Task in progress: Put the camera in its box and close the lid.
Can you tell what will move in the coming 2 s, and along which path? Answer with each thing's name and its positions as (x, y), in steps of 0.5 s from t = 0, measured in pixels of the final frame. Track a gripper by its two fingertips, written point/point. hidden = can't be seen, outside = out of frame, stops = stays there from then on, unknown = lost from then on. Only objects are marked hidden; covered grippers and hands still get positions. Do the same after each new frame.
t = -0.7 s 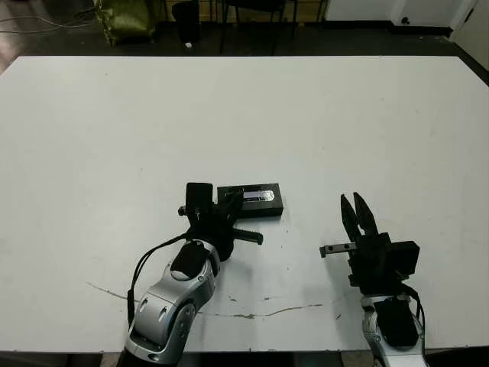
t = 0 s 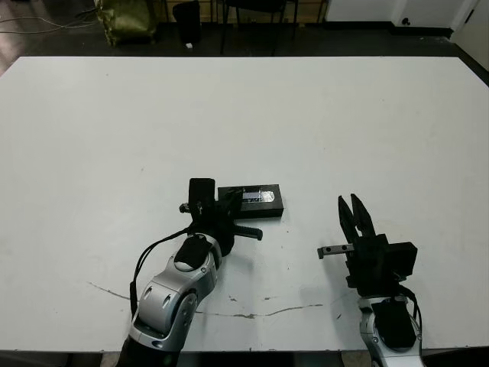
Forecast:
left gripper: (238, 190)/(242, 190) (239, 190)/(244, 190) (223, 190)/(228, 190) (142, 146)/(150, 147) (86, 148)/(94, 146)
right gripper: (340, 196)/(352, 194) (339, 198)/(352, 196) (342, 195)/(355, 193) (355, 175)/(368, 174) (364, 151)/(378, 150)

